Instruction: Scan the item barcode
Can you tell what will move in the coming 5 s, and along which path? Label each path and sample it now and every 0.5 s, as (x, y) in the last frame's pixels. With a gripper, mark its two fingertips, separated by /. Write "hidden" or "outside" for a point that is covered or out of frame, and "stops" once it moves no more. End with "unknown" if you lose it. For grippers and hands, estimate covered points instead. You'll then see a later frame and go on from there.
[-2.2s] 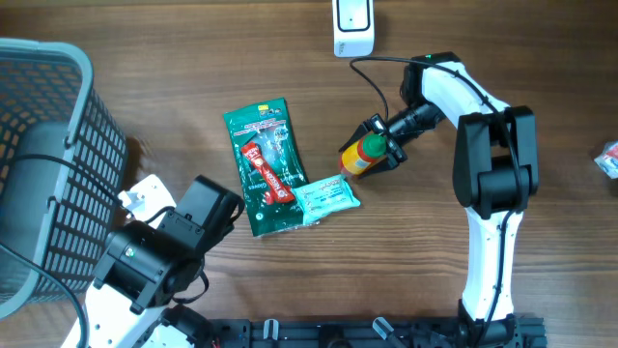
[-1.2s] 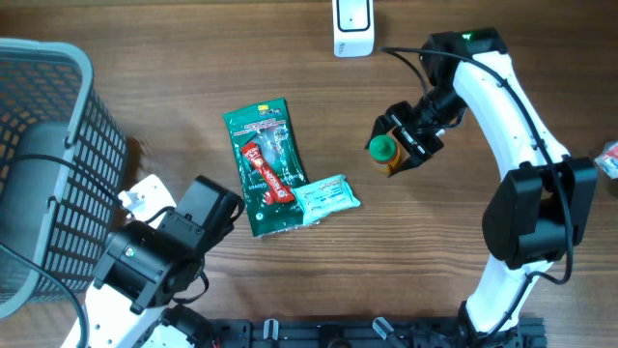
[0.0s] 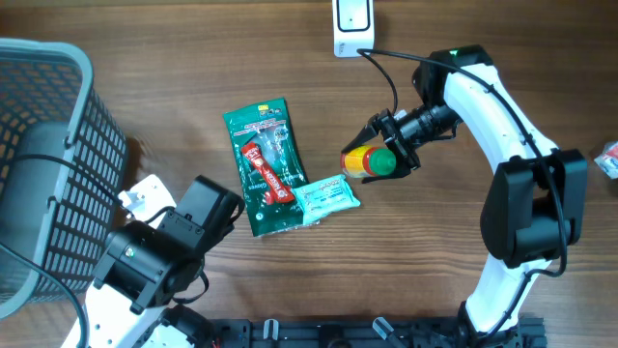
red and yellow sauce bottle with green cap: (366, 161) (364, 138) (368, 130) (371, 53) (351, 25) (437, 46) (569, 109) (604, 133) stops
robot's right gripper: (345, 155)/(362, 180) (342, 128)/(352, 158) (352, 115)/(365, 139) (382, 13)/(394, 38) outside/(374, 14) (438, 14)/(447, 38) outside outside (361, 109)/(408, 131) (363, 205)/(413, 223) (330, 201)/(354, 222)

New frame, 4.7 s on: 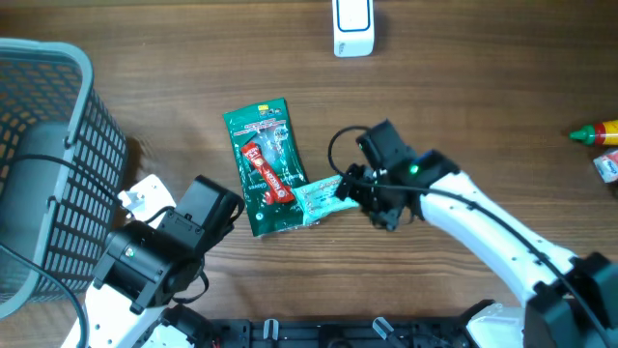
light teal wipes pack: (325, 198) (324, 196) (327, 184) (317, 161) (311, 198) (314, 200) (317, 188) (320, 176) (341, 159) (353, 172) (353, 176)
robot's right gripper: (338, 195)/(369, 216) (324, 196)/(343, 216) (332, 201)/(333, 202) (312, 159)/(312, 157) (311, 190)/(311, 188) (315, 204)/(315, 205) (326, 220)/(327, 221) (321, 169)/(321, 167) (346, 135)/(349, 139) (374, 115)/(377, 137) (348, 145)/(362, 174)

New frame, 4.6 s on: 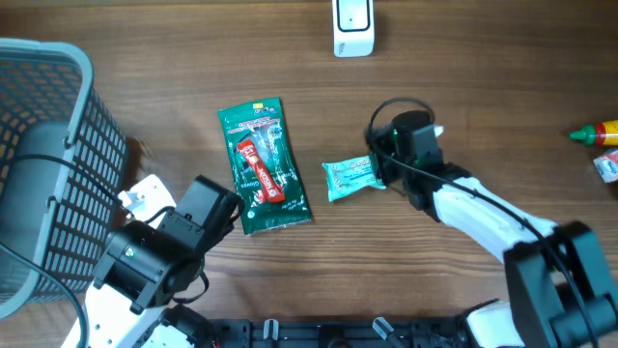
light teal wipes pack: (354, 176) (353, 176) (351, 176) (362, 176) (365, 172) (375, 104) (388, 13) (449, 28) (509, 43) (599, 110) (603, 107)
robot's right gripper: (365, 138)/(369, 155) (355, 154)/(370, 185) (358, 173)/(363, 182) (370, 178)/(370, 181) (372, 179)/(371, 182) (385, 104)/(384, 107) (395, 15)/(394, 18) (378, 2)/(378, 4) (541, 52)/(540, 55) (595, 58)/(604, 103) (358, 83)/(382, 89)

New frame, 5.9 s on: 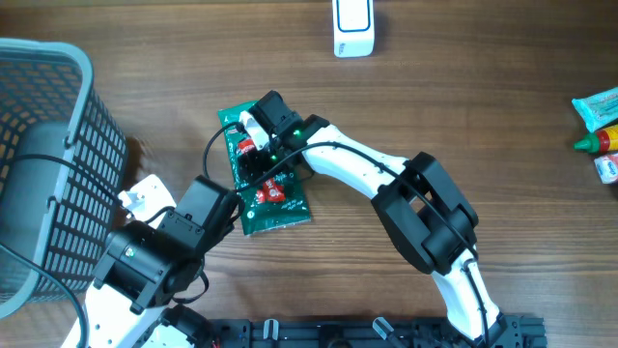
red coffee stick sachet: (261, 171) (281, 167) (302, 162) (330, 155) (340, 154) (332, 162) (336, 164) (319, 157) (293, 143) (283, 134) (271, 136)
green 3M gloves packet: (264, 165) (276, 166) (289, 167) stops
robot's right gripper: (241, 175)/(264, 161) (263, 172)/(269, 169) (301, 162)/(301, 162) (335, 157)/(336, 158) (320, 147)/(352, 144) (324, 166)/(348, 161) (344, 168)/(346, 167) (317, 165)/(318, 165) (289, 152)/(289, 152) (282, 138)/(282, 137) (270, 155)/(270, 154)

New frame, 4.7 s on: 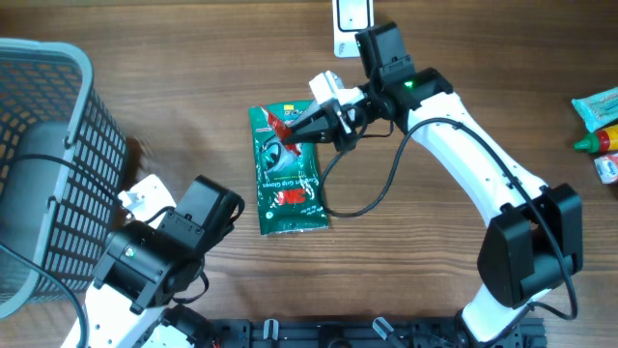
red coffee stick sachet: (281, 130) (265, 140) (278, 114) (309, 111) (327, 90) (346, 70) (358, 49) (418, 65) (559, 125) stops
green 3M gloves packet: (288, 167) (288, 167) (288, 167) (288, 167) (288, 167) (288, 167) (288, 167) (288, 167) (288, 167) (285, 169) (273, 176)
robot's right gripper: (282, 139)/(281, 138) (271, 154)/(270, 153) (283, 127)/(283, 127) (309, 120)/(309, 120) (316, 122)/(316, 122) (344, 77)/(345, 77) (343, 35)/(344, 35) (430, 74)/(431, 74) (559, 117)/(584, 136) (358, 104)/(396, 114) (286, 157)/(302, 158)

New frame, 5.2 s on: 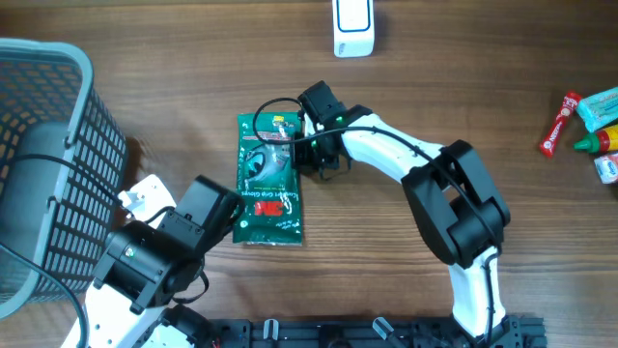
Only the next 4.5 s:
green 3M gloves packet: (268, 179) (323, 158) (320, 161) (370, 156) (366, 214) (358, 232) (347, 223) (340, 211) (347, 187) (362, 180)
robot's left gripper: (156, 249)/(205, 214) (157, 248)/(205, 214) (205, 189)/(245, 153) (242, 163)/(282, 155) (268, 158)/(311, 157) (218, 184)/(262, 158) (207, 214)/(237, 170) (215, 216)/(246, 172) (251, 188)/(294, 164) (253, 155)/(293, 131)
robot's right gripper: (297, 166)/(297, 166) (339, 142)/(339, 142) (328, 149)/(328, 148) (371, 128)/(371, 128) (378, 115)/(380, 114) (387, 175)/(425, 171) (362, 209)/(380, 206) (363, 173)/(363, 173) (360, 158)/(360, 158) (368, 152)/(369, 152)

